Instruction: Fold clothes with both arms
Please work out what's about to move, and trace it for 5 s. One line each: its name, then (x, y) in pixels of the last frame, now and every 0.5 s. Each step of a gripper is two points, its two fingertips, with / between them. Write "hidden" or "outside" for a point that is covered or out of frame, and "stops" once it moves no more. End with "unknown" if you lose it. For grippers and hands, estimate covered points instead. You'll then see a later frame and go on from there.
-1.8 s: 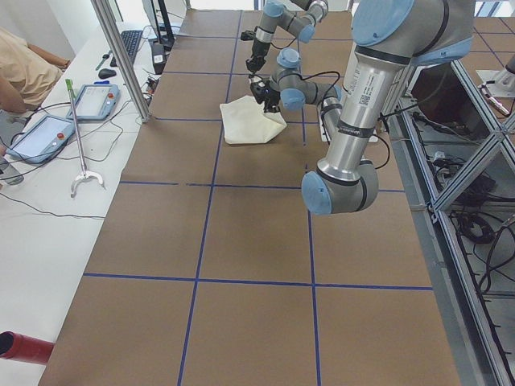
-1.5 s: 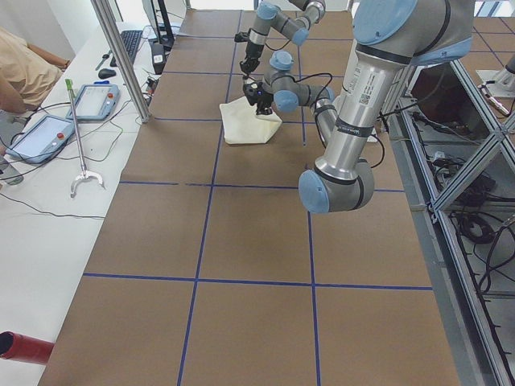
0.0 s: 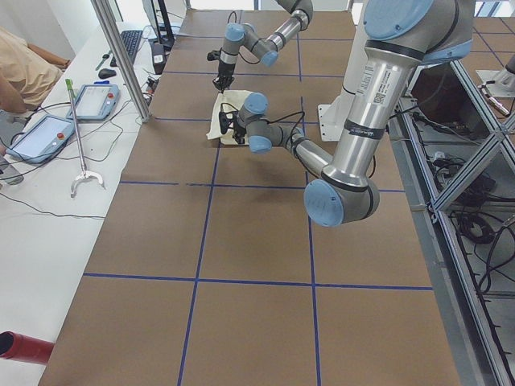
robot's left gripper: (236, 139)/(236, 139) (238, 139)/(238, 139) (241, 135)/(241, 134) (258, 133)/(258, 133) (272, 134)/(272, 134) (280, 135)/(280, 135) (269, 127)/(269, 127) (259, 125)/(259, 125) (258, 134)/(258, 134) (260, 139)/(260, 139) (244, 152)/(244, 152)
robot's right gripper: (220, 96)/(220, 96) (219, 96)/(219, 96) (219, 96)/(219, 96) (219, 96)/(219, 95) (219, 96)/(219, 96) (218, 96)/(220, 96) (208, 87)/(217, 84) (209, 82)/(219, 78) (210, 80)/(220, 76) (211, 80)/(221, 76) (222, 69)/(230, 64)

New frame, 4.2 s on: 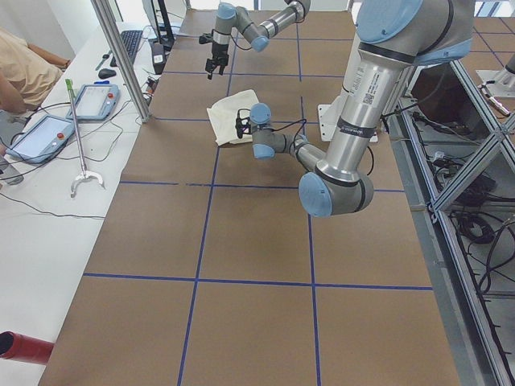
robot's left gripper: (259, 138)/(259, 138) (256, 140)/(256, 140) (227, 171)/(227, 171) (185, 218)/(185, 218) (182, 233)/(186, 227) (200, 249)/(213, 223) (207, 259)/(215, 232) (221, 258)/(227, 230) (234, 259)/(239, 231) (242, 256)/(250, 228) (244, 266)/(255, 239)
robot's right gripper: (210, 80)/(220, 76) (216, 77)/(225, 73) (226, 56)/(231, 51) (237, 29)/(238, 24) (247, 17)/(246, 11) (251, 15)/(251, 9) (254, 14)/(254, 7) stops

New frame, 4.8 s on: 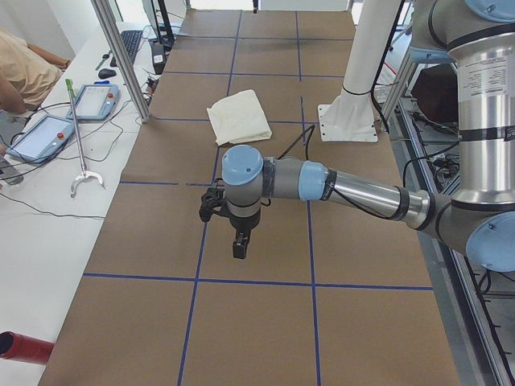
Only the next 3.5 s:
robot's left gripper: (245, 265)/(256, 238) (242, 271)/(253, 244) (237, 278)/(249, 251) stops

